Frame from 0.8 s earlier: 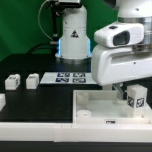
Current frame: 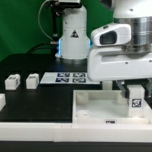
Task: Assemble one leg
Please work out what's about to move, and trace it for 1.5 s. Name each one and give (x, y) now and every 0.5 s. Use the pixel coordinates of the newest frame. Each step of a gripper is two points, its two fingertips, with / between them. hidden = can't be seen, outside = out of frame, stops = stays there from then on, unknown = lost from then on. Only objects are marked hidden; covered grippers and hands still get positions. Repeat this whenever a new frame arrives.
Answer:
white table leg with tags: (136, 101) (127, 102) (123, 102) (123, 102)
white square tabletop: (110, 109) (102, 107) (98, 106) (98, 108)
gripper: (129, 97)/(143, 96) (122, 95)/(135, 98) (115, 95)/(128, 99) (110, 93)/(135, 102)

